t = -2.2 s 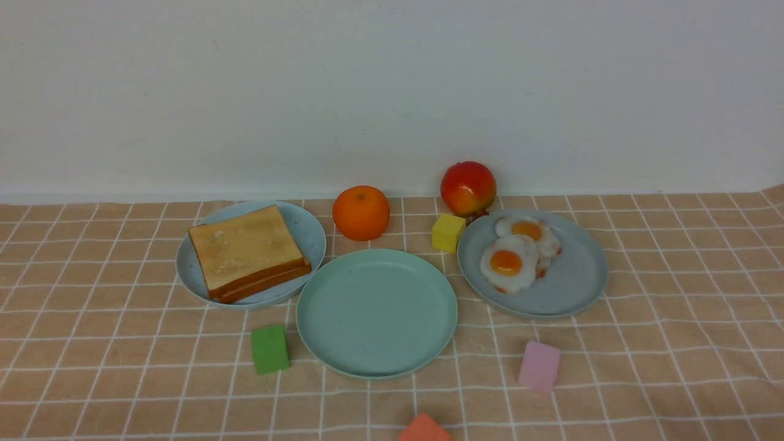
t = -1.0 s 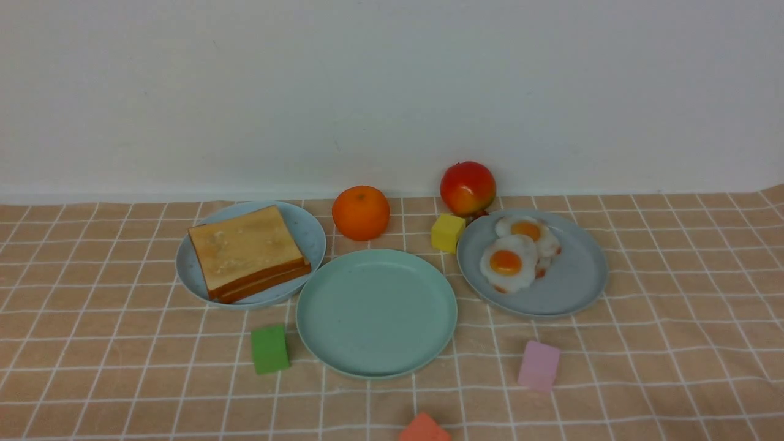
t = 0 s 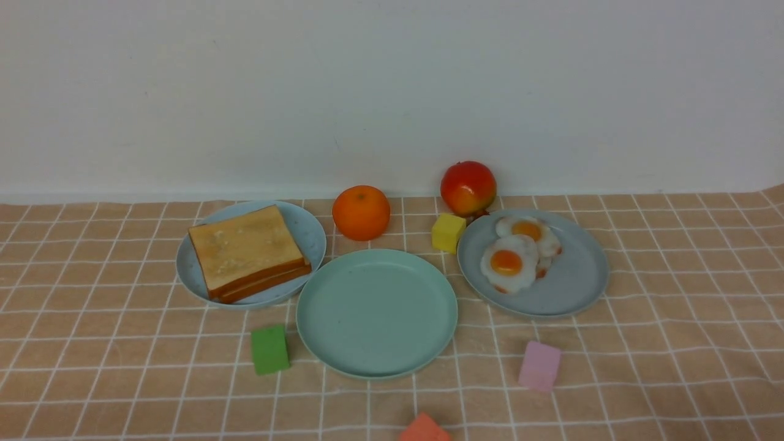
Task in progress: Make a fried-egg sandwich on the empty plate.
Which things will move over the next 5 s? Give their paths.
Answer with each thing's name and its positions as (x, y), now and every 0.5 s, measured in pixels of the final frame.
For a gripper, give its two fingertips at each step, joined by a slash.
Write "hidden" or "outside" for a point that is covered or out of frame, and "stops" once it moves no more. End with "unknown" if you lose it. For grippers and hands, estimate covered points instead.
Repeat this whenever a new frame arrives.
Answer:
toast slice: (249, 249) (249, 249) (249, 249) (249, 249) (249, 249) (249, 249) (249, 249) (250, 249) (247, 213) (283, 213) (349, 276)
robot's left gripper: outside outside outside outside (95, 303)/(122, 284) (177, 246)/(199, 234) (193, 250)/(219, 235) (200, 274)/(226, 260) (203, 239)/(207, 237) (272, 190)/(276, 188) (332, 302)/(336, 301)
robot's right gripper: outside outside outside outside (777, 272)/outside (631, 297)/(647, 279) (623, 301)/(636, 281) (627, 326)/(639, 304) (627, 326)/(639, 305) (649, 332)/(662, 308) (656, 328)/(671, 305)

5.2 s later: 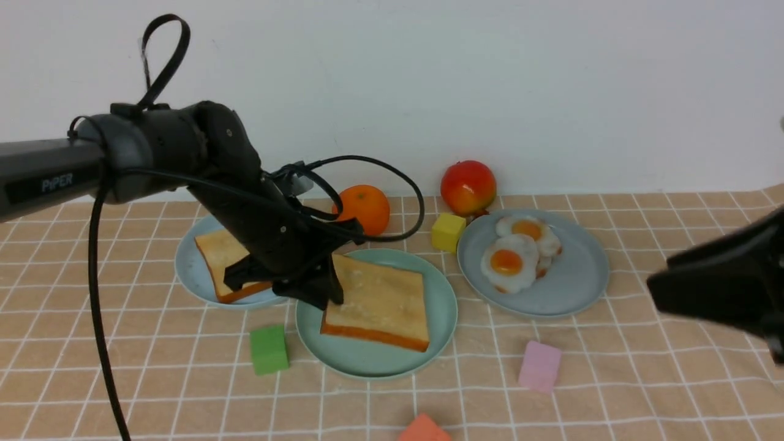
fried egg: (508, 262) (508, 262) (508, 262) (508, 262) (499, 259) (484, 254) (468, 249) (416, 271) (374, 298) stops
robot's left gripper: (327, 302)/(339, 298) (264, 225)/(318, 218) (274, 282)/(289, 284) (275, 361)/(275, 361) (277, 360)/(277, 360) (276, 359)/(277, 360) (274, 360)/(276, 361) (261, 362)/(264, 364) (257, 359)/(261, 361) (212, 200)/(220, 199) (180, 230)/(211, 212)
robot's right gripper: (655, 292)/(674, 272) (600, 211)/(640, 210) (567, 228)/(600, 244) (528, 222)/(557, 233) (520, 244)/(543, 255) (529, 256)/(530, 257) (535, 224)/(536, 224) (416, 252)/(417, 252) (404, 254)/(427, 261) (516, 171)/(528, 167) (698, 224)/(698, 224)

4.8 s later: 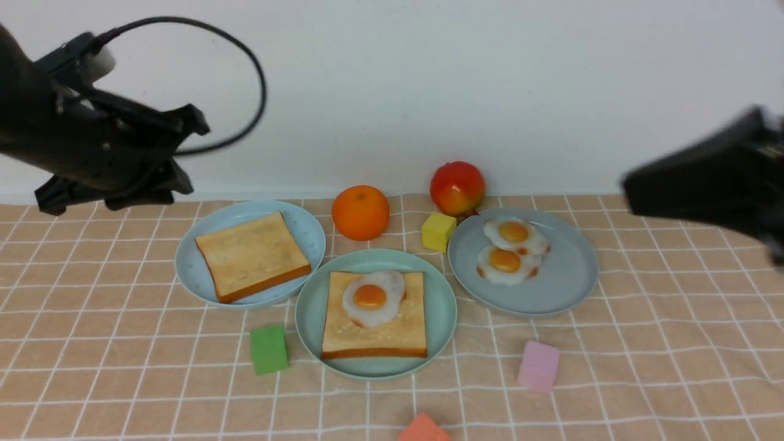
toast slice: (254, 257) (254, 257) (255, 257) (283, 267) (350, 291) (378, 303) stops
robot's left gripper: (174, 193)/(189, 184) (197, 261)/(235, 240) (213, 280)/(239, 266) (210, 241)/(213, 239) (310, 245)/(314, 244) (336, 305)/(343, 303) (296, 282)/(344, 274) (222, 271)/(255, 268) outside outside outside
robot's right gripper: (633, 190)/(633, 190) (703, 274)/(703, 273) (701, 279)/(702, 277) (700, 284)/(701, 281) (696, 282)/(698, 278) (694, 297)/(697, 291) (706, 338)/(710, 330) outside outside outside outside

